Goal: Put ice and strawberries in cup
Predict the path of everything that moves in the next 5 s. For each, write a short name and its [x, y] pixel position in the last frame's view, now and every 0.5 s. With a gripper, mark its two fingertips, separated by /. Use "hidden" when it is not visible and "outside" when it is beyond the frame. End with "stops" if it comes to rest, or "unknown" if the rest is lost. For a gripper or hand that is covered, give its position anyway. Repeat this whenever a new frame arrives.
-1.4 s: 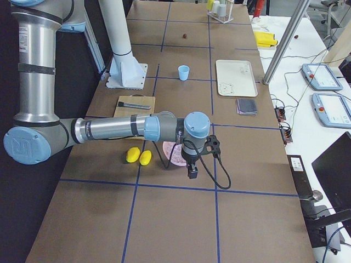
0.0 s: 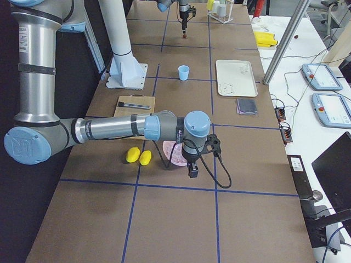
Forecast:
small red strawberry: [185, 36] [185, 36] [185, 36] [185, 36] [185, 36] [184, 36] [184, 35] [183, 34] [183, 40] [183, 53] [184, 66]
robot's left gripper: [185, 29]/[183, 34] [183, 31]/[182, 36] [183, 32]/[182, 37] [184, 35]/[183, 39] [184, 36]/[184, 38] [184, 35]/[184, 37] [182, 31]/[182, 33] [184, 29]/[183, 31] [183, 42]/[183, 44] [184, 59]/[184, 62] [183, 63]/[183, 66]

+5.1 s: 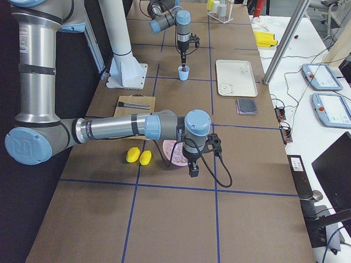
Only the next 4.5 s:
robot's left gripper: [183, 63]/[183, 66] [183, 59]/[184, 67] [189, 49]/[188, 57] [200, 26]/[197, 32] [202, 5]/[199, 10] outside outside stops

